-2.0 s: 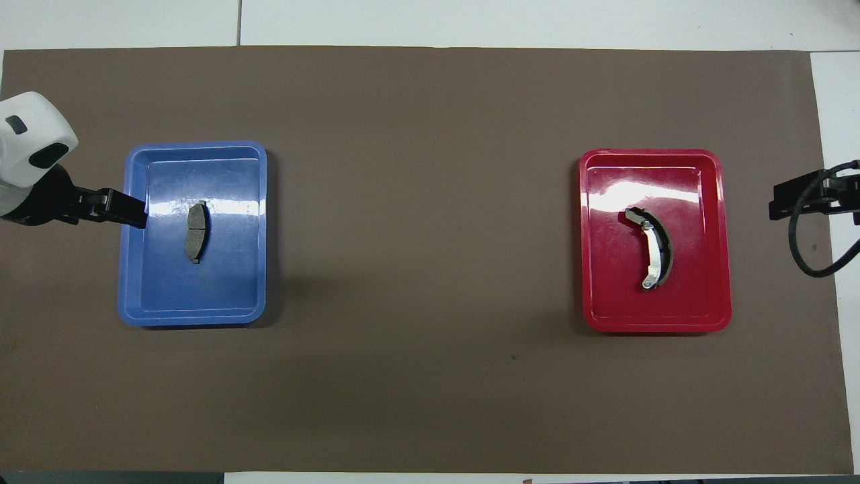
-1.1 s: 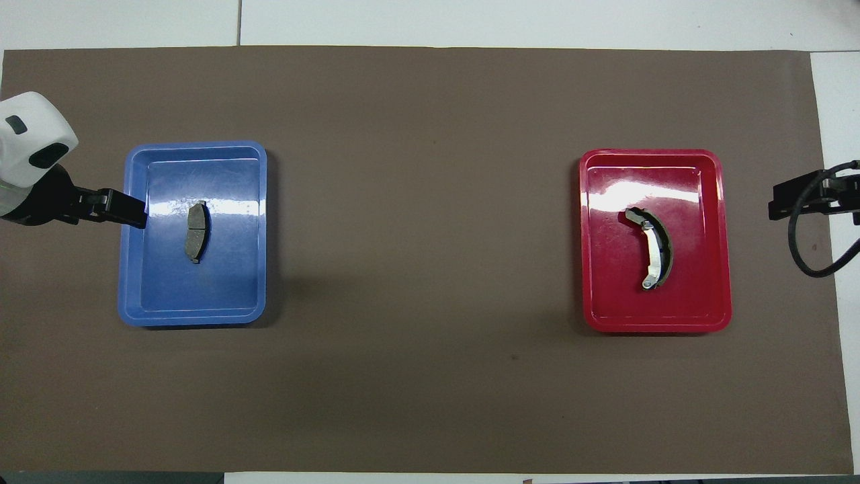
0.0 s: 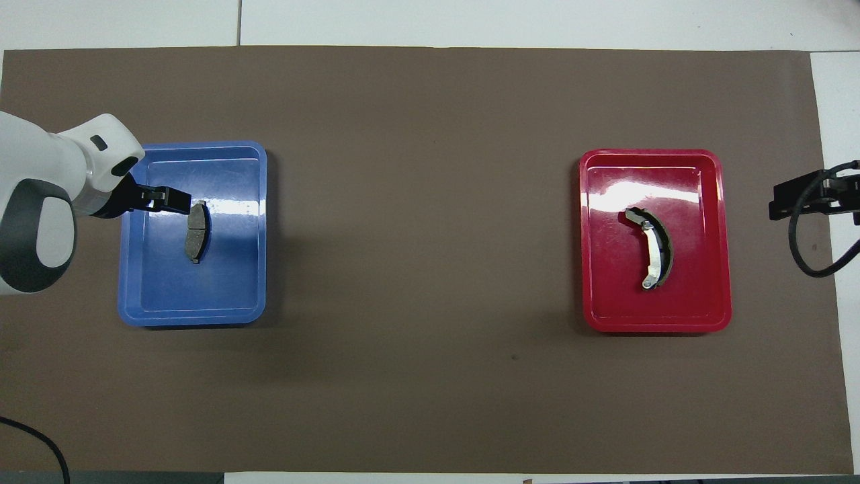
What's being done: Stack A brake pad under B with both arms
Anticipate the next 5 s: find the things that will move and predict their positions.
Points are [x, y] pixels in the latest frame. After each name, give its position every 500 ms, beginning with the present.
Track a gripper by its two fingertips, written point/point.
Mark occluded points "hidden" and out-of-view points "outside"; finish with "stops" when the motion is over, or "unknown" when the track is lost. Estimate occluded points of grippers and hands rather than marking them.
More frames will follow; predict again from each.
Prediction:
small flat grey brake pad: [196, 231] [196, 231] [196, 231] [203, 224] [242, 215] [344, 229] [411, 243] [417, 247] stops
robot's left gripper: [180, 204]/[128, 202] [206, 219]/[161, 218] [206, 229]/[165, 227] [201, 227]/[182, 225] [246, 202]/[224, 198] [367, 214]/[346, 214] [417, 232]/[397, 233] [429, 240]/[402, 241] [398, 219]/[347, 224] [245, 213]/[190, 206] [117, 233]/[53, 229]
robot's right gripper: [858, 214]/[778, 210] [858, 214]/[778, 210] [858, 214]/[778, 210] [858, 214]/[779, 210] [859, 215]/[779, 210] [807, 216]/[737, 213] [709, 227]/[654, 228] [685, 234]/[637, 242] [675, 237]/[630, 245] [665, 238]/[635, 244] [660, 242]/[640, 246]

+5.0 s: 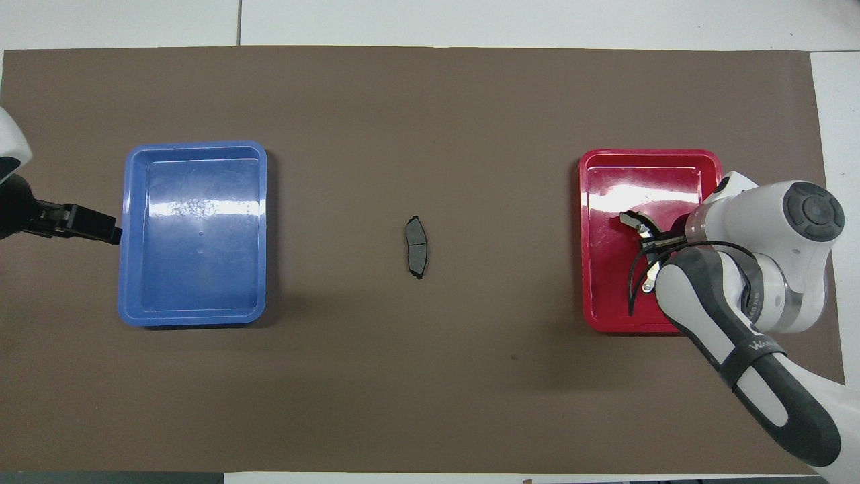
curved metal brake shoe: [648, 250] [620, 230] [538, 229] [463, 229] [429, 237] [423, 248] [419, 254] stops
robot's left gripper: [108, 233]/[43, 228] [75, 224]/[7, 213] [80, 227]/[13, 218] [81, 227]/[13, 219] [80, 228]/[12, 219] [79, 221]/[11, 213] [80, 213]/[10, 208] stops
robot's right gripper: [661, 242]/[640, 245] [635, 223]/[612, 223] [554, 226]/[530, 225] [480, 219]/[457, 221] [446, 227]/[425, 231] [442, 241]/[421, 245] [440, 244]/[419, 247] [439, 246]/[412, 250] [472, 224]/[422, 227] [617, 188]/[556, 181] [771, 195]/[700, 187]

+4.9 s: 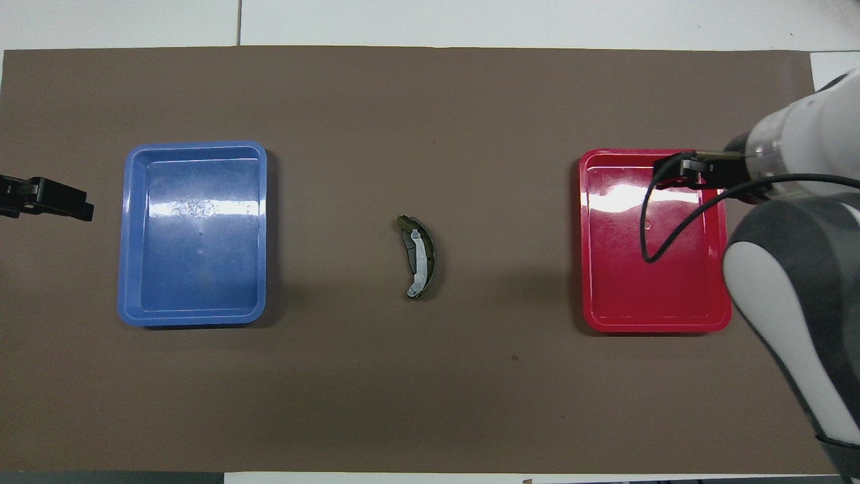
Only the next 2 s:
robot's right gripper: [733, 188]/[665, 181] [846, 232]/[766, 220] [843, 240]/[764, 227] [843, 226]/[764, 220] [841, 225]/[762, 219]

